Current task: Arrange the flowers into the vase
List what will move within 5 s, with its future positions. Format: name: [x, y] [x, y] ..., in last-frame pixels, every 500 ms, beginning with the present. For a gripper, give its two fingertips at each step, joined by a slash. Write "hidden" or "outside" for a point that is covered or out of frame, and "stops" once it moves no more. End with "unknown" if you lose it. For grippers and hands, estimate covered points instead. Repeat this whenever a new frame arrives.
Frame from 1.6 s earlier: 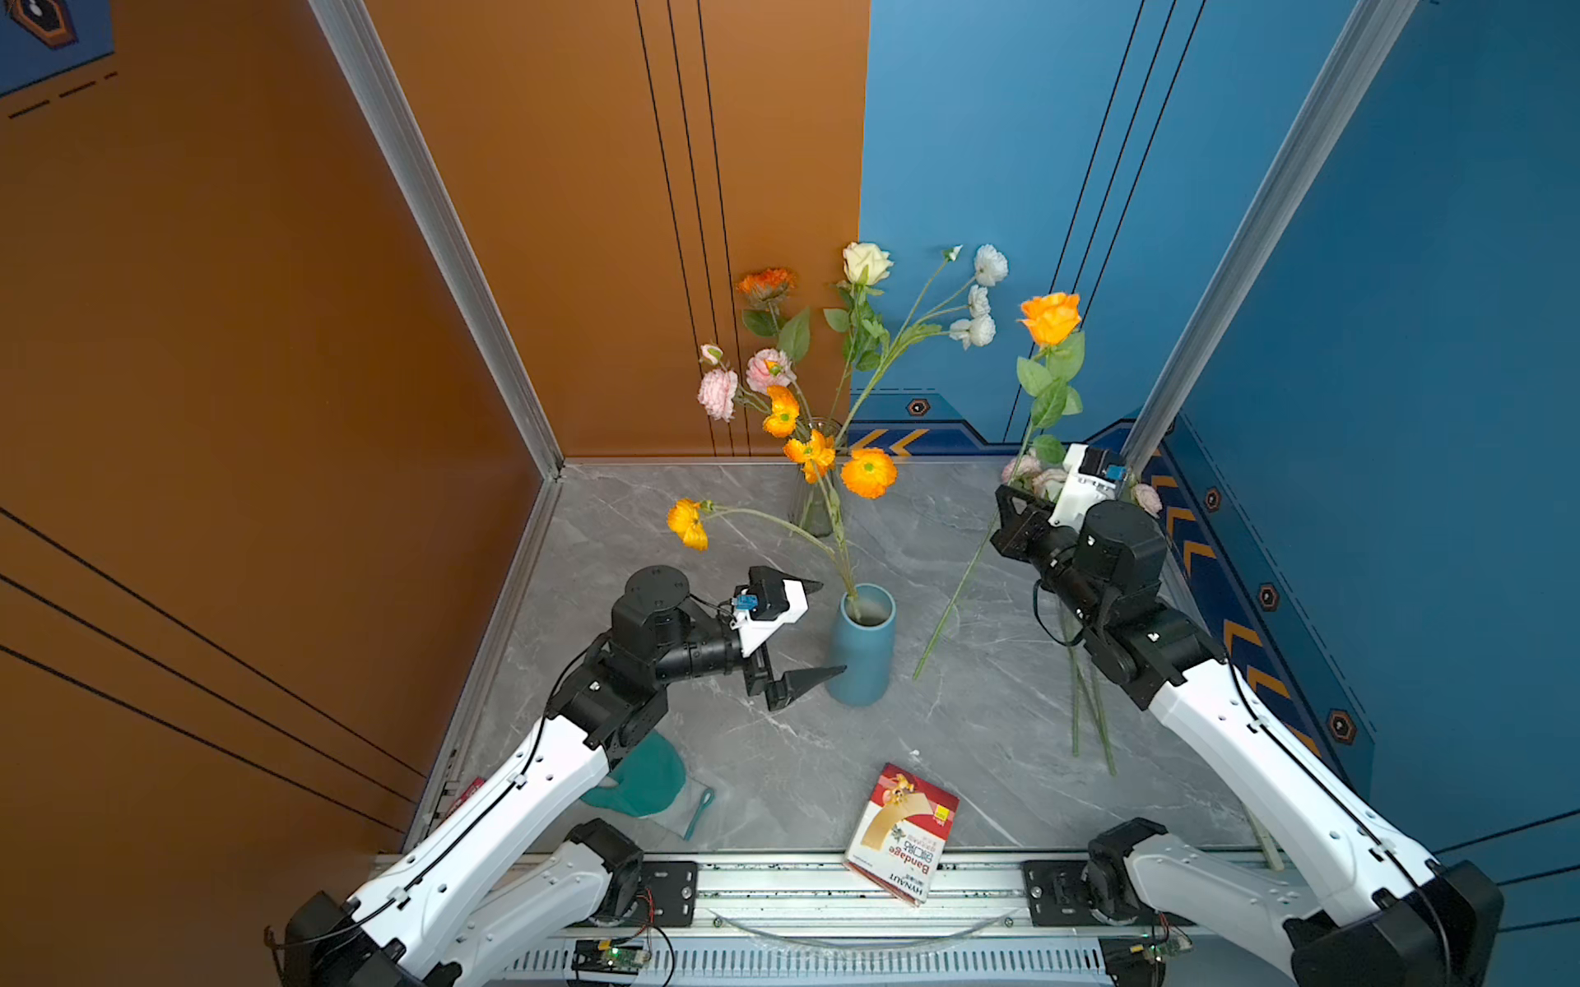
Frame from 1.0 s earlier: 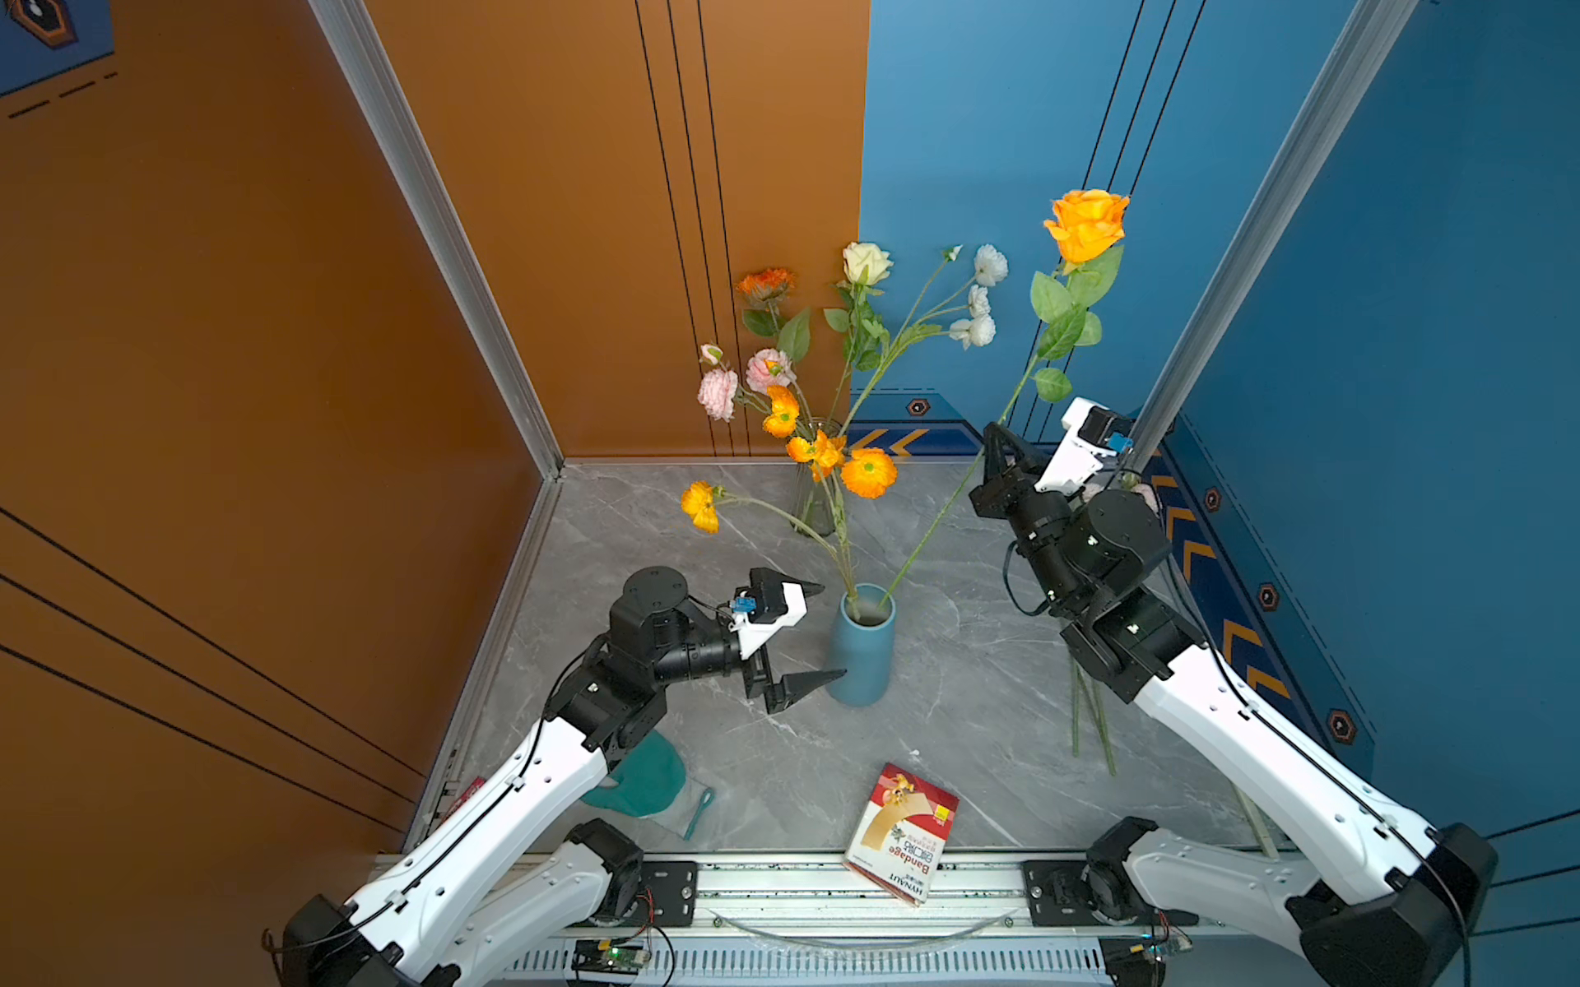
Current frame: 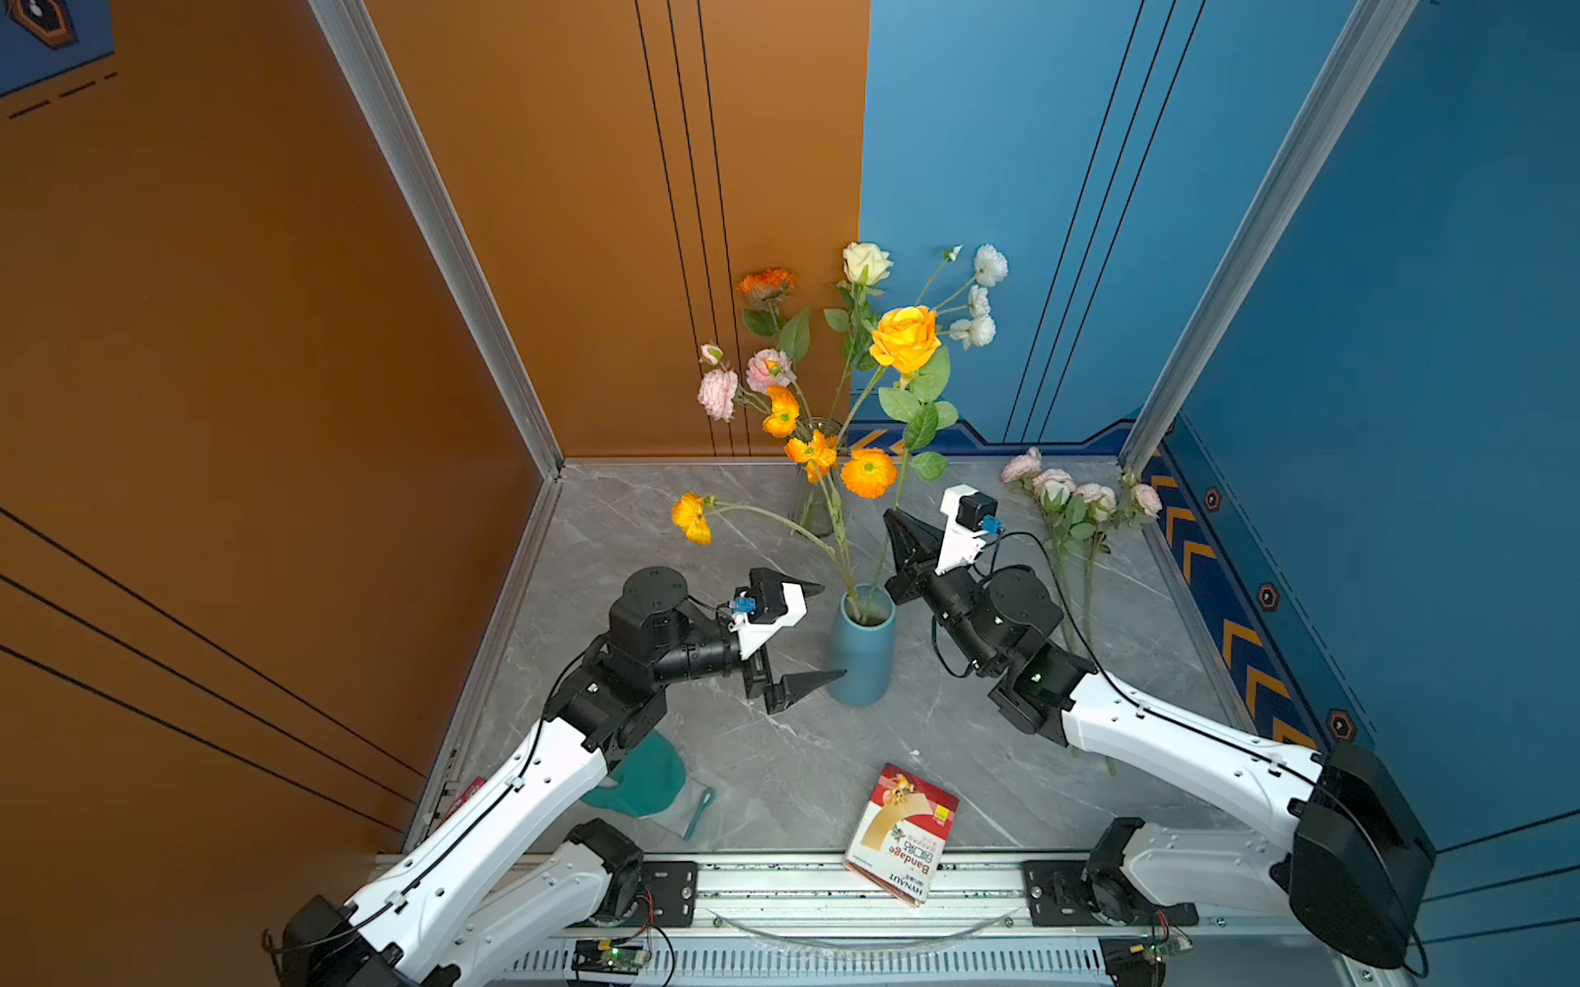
robot's left gripper: [822, 590]/[843, 670] [822, 590]/[843, 670] [824, 591]/[844, 670] [824, 591]/[844, 670] [825, 592]/[845, 671] [891, 661]/[895, 746] [893, 661]/[899, 745] [890, 655]/[896, 739] stops
robot's right gripper: [889, 513]/[891, 512] [871, 548]/[873, 547] [865, 571]/[873, 567] [867, 572]/[886, 564] [914, 574]/[953, 562] [1056, 591]/[1087, 604] [1066, 612]/[1080, 619] [1048, 599]/[1059, 605] [1053, 589]/[1065, 594] [1051, 593]/[1064, 598] [1036, 597]/[1039, 597]

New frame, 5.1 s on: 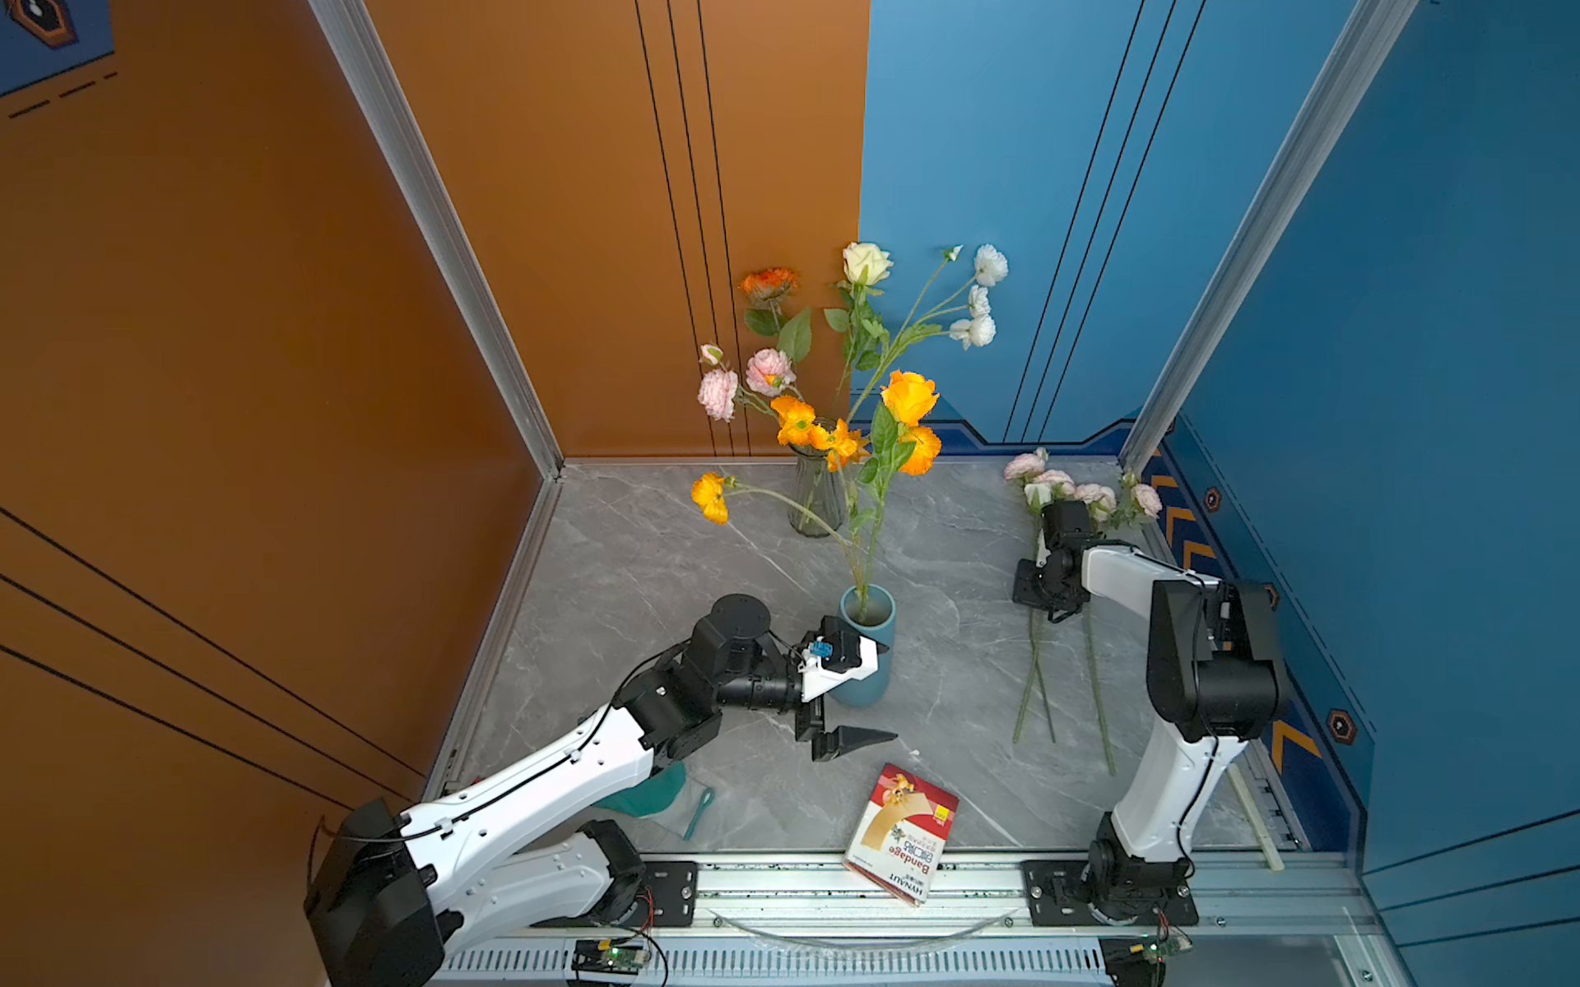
white rose: [1042, 595] [1037, 566] [1031, 524] [1026, 478] [1019, 443] [1014, 418] [987, 449] [955, 492] [939, 512] [912, 526] [915, 526]
robot's left gripper: [885, 650]/[893, 733] [884, 649]/[892, 733] [884, 648]/[892, 733] [844, 608]/[861, 692] [801, 578]/[826, 660] stops
robot's right gripper: [1029, 597]/[1032, 597] [1014, 573]/[1015, 574] [1028, 519]/[1028, 521] [1008, 486]/[1010, 487] [970, 480]/[973, 481] [969, 455]/[971, 455] [930, 487]/[932, 487] [914, 523]/[918, 523] [899, 541]/[906, 541] [892, 547]/[911, 549] [918, 553]/[947, 554]

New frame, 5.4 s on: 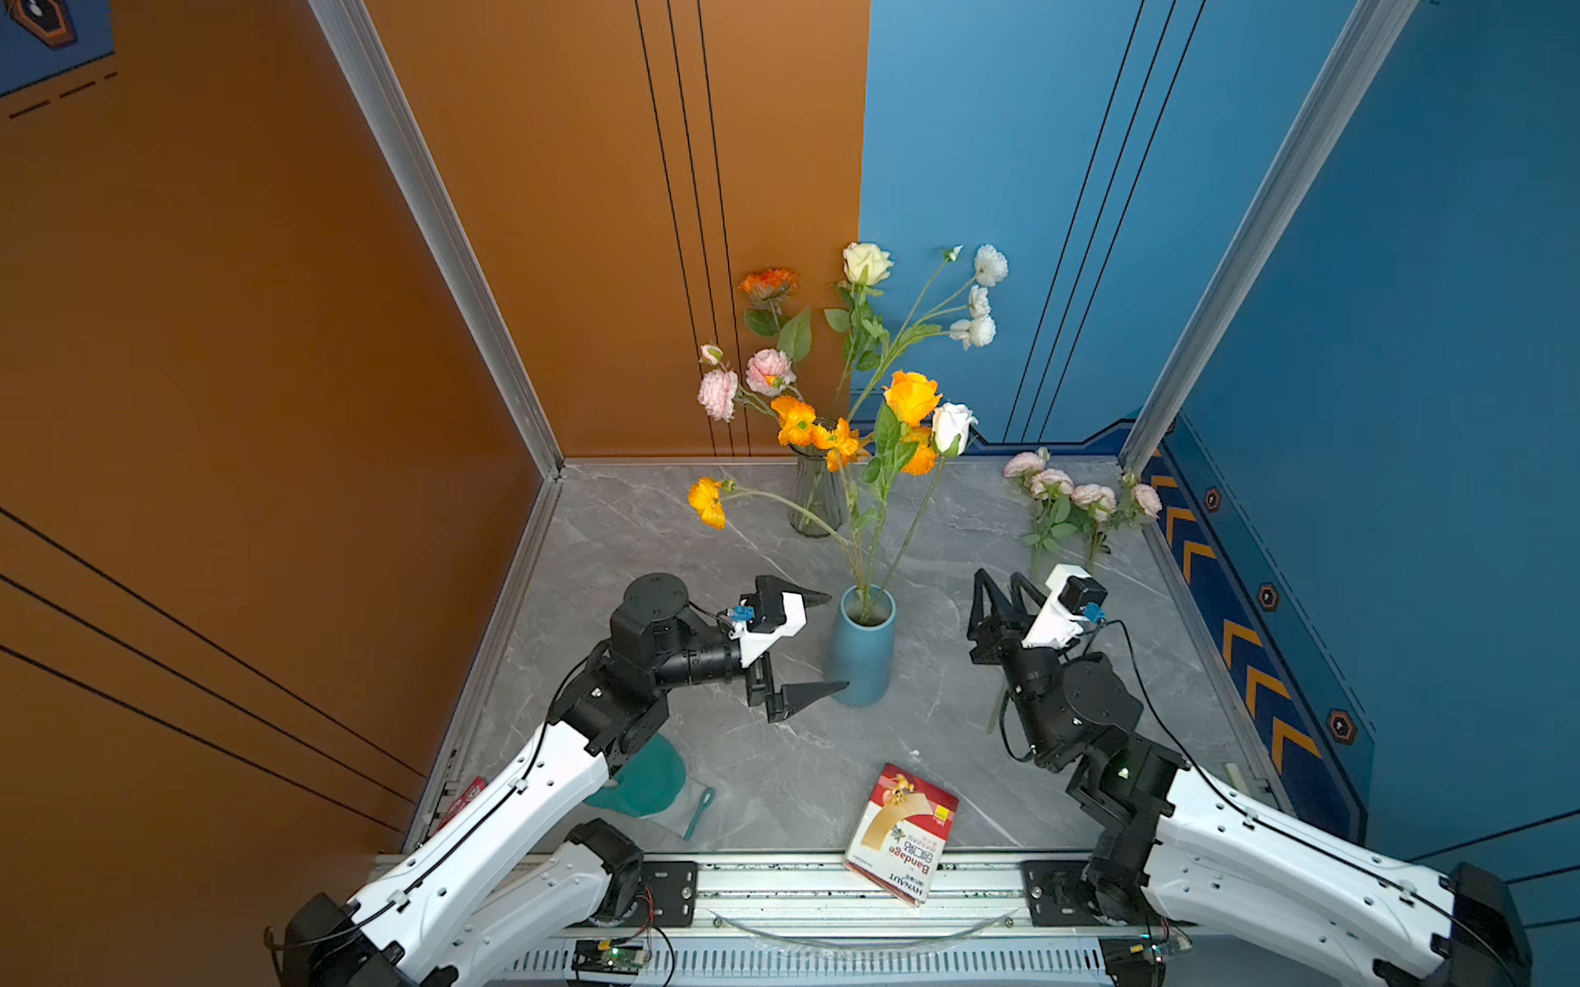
pink peony spray: [1032, 563] [1032, 563] [1032, 563] [1033, 563] [1035, 557] [1053, 521] [1077, 415] [1032, 333] [890, 302] [816, 355] [769, 425]
robot's left gripper: [830, 600]/[846, 683] [858, 626]/[867, 708] [877, 648]/[880, 731] [876, 647]/[880, 731] [875, 647]/[879, 731] [871, 644]/[875, 729] [829, 605]/[844, 688] stops
robot's right gripper: [979, 572]/[1012, 576] [1044, 573]/[1078, 589] [1034, 584]/[1054, 596] [1026, 588]/[1039, 595] [1029, 594]/[1032, 595] [1038, 566]/[1041, 568] [1049, 527]/[1052, 528] [1001, 453]/[1005, 453] [895, 447]/[899, 445] [851, 477]/[854, 475] [820, 525]/[823, 522]

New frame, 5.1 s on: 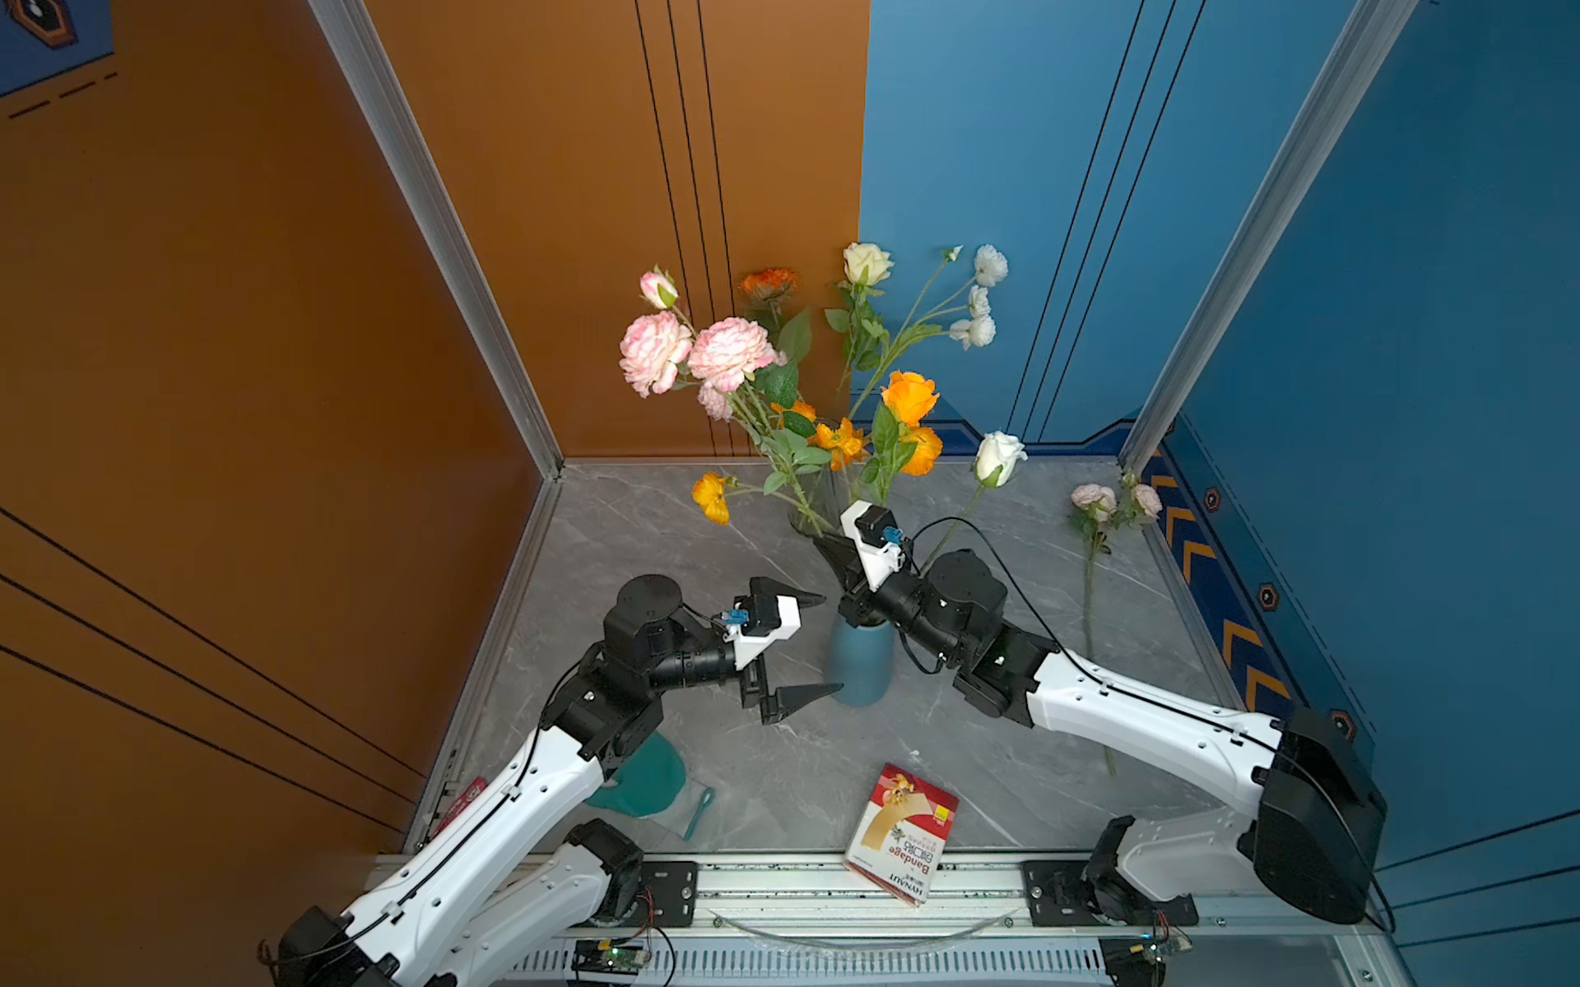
pink peony spray: [760, 439] [756, 468] [763, 474] [773, 468] stops
robot's left gripper: [823, 600]/[840, 683] [824, 601]/[840, 684] [826, 602]/[841, 685] [826, 603]/[841, 685] [843, 616]/[856, 699] [875, 644]/[884, 729] stops
robot's right gripper: [816, 538]/[819, 536] [816, 563]/[819, 560] [822, 576]/[835, 564] [831, 575]/[854, 554] [895, 580]/[928, 561] [1108, 590]/[1142, 607] [1096, 618]/[1123, 634] [1082, 609]/[1103, 623] [1085, 604]/[1101, 612] [1082, 600]/[1094, 607] [1082, 606]/[1084, 607]

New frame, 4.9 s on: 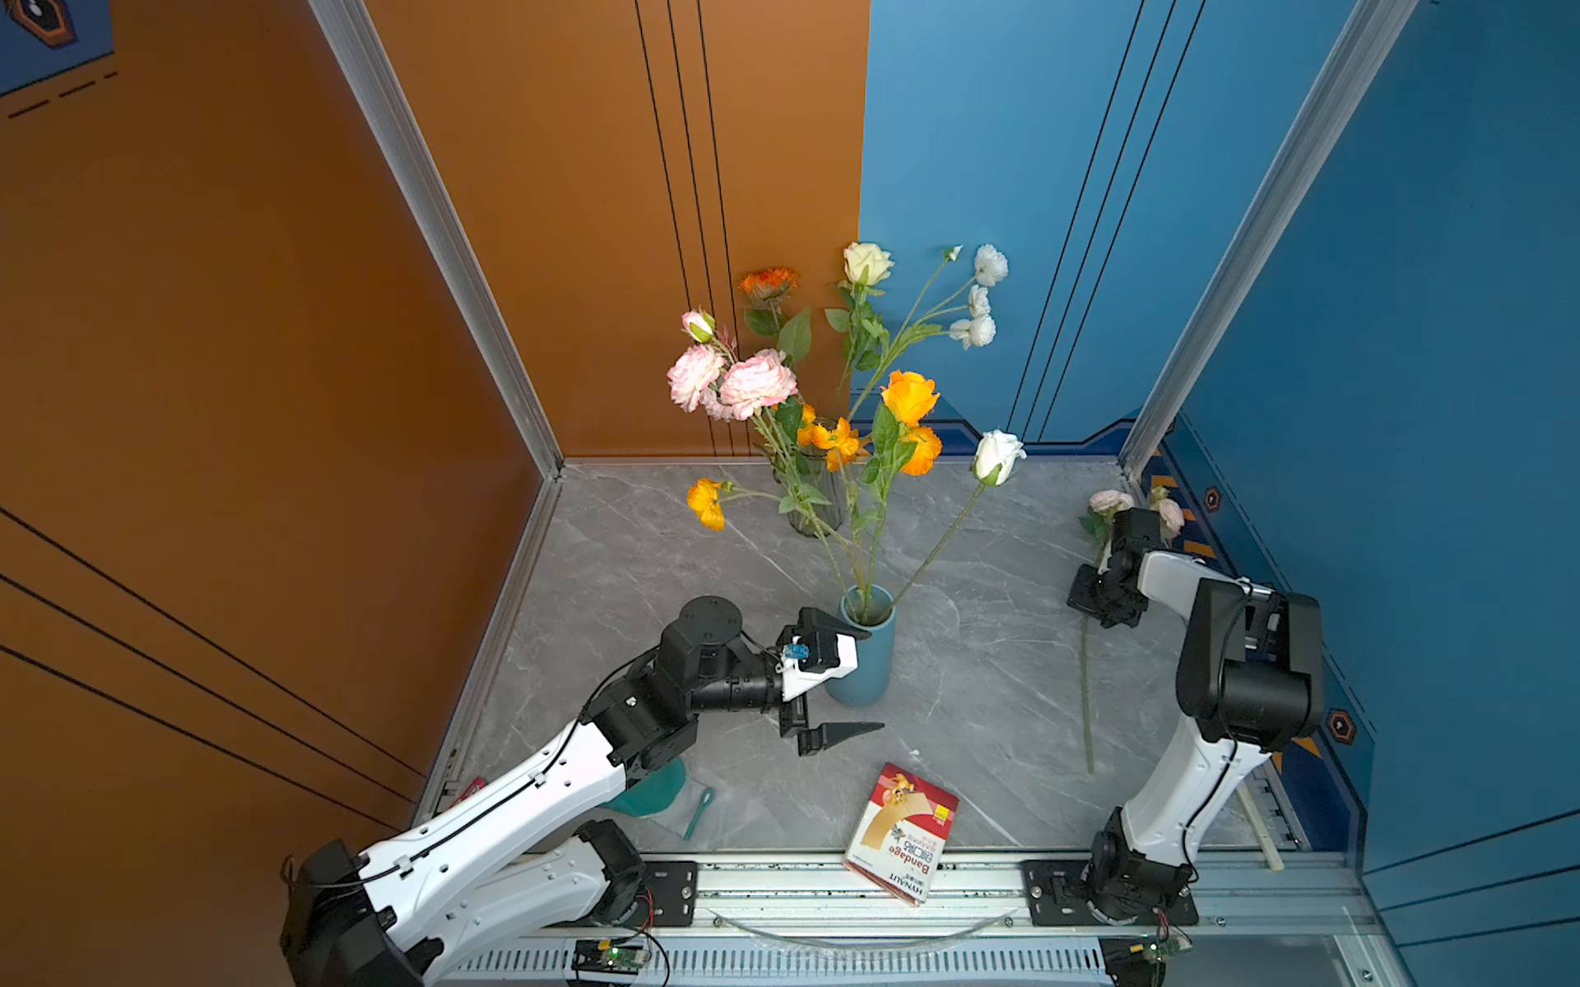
pink peony spray: [1111, 592] [1147, 525] [1183, 458] [1131, 395] [1057, 333] [997, 362] [928, 427] [904, 471] [928, 484] [941, 461] [899, 447]
robot's left gripper: [869, 638]/[881, 724] [869, 637]/[880, 724] [805, 583]/[829, 664] [807, 586]/[830, 666] stops
robot's right gripper: [1085, 607]/[1087, 607] [1044, 549]/[1046, 550] [1080, 515]/[1082, 516] [1046, 491]/[1049, 491] [933, 461]/[936, 461] [907, 474]/[910, 473] [869, 537]/[872, 535] [860, 569]/[863, 568] [862, 581]/[880, 573] [866, 598]/[908, 577] [850, 647]/[911, 609]

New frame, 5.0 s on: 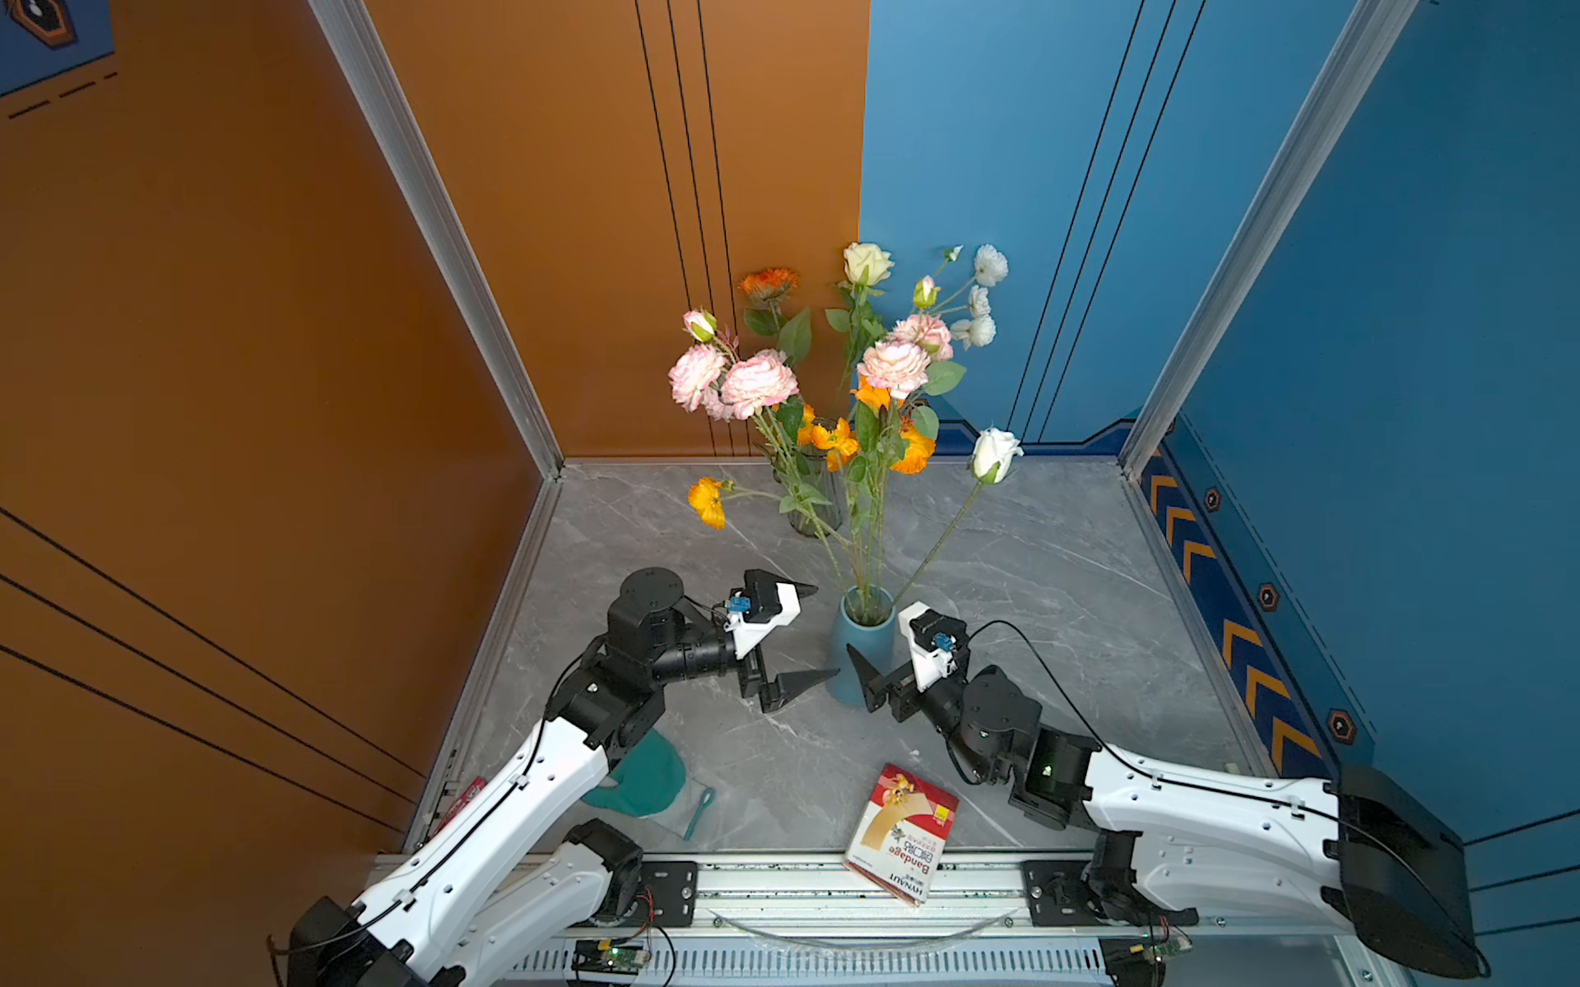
orange rose: [872, 481] [871, 481] [870, 481] [869, 481] [918, 449] [1024, 410] [1081, 395] [1113, 316] [1126, 294] [1059, 353] [1057, 342]
white rose: [938, 540] [941, 543] [943, 545] [945, 548] [990, 500] [1079, 466] [1197, 501] [1210, 414] [1207, 390] [1131, 412] [1113, 394]
pink peony spray: [778, 466] [783, 461] [789, 456] [795, 452] [864, 409] [965, 365] [1039, 343] [1081, 259] [1081, 242] [1042, 321] [1037, 314]
pink peony spray: [899, 447] [899, 447] [900, 448] [901, 449] [936, 409] [1064, 368] [1113, 350] [1155, 276] [1170, 252] [1086, 328] [1084, 318]
orange poppy spray: [822, 498] [825, 498] [827, 497] [829, 496] [870, 477] [955, 452] [1017, 429] [1039, 360] [1049, 338] [1017, 378] [1010, 369]
blue ceramic vase: [862, 646] [859, 646] [857, 645] [854, 644] [925, 626] [995, 609] [1047, 597] [1044, 530] [1049, 496] [1024, 508] [1016, 496]
robot's left gripper: [817, 592]/[837, 670] [822, 596]/[841, 674] [826, 599]/[844, 676] [826, 599]/[844, 676] [825, 599]/[843, 676] [825, 599]/[844, 676] [830, 603]/[848, 679] [833, 605]/[850, 681] [843, 611]/[858, 688] [881, 631]/[902, 708] [874, 623]/[900, 698]
robot's right gripper: [850, 647]/[911, 609] [843, 637]/[901, 604] [825, 632]/[880, 597] [829, 621]/[872, 593] [884, 601]/[932, 575] [972, 568]/[1029, 552] [1028, 547]/[1091, 544] [1038, 472]/[1101, 475] [1046, 439]/[1106, 440] [1018, 455]/[1066, 455] [1009, 439]/[1055, 438]

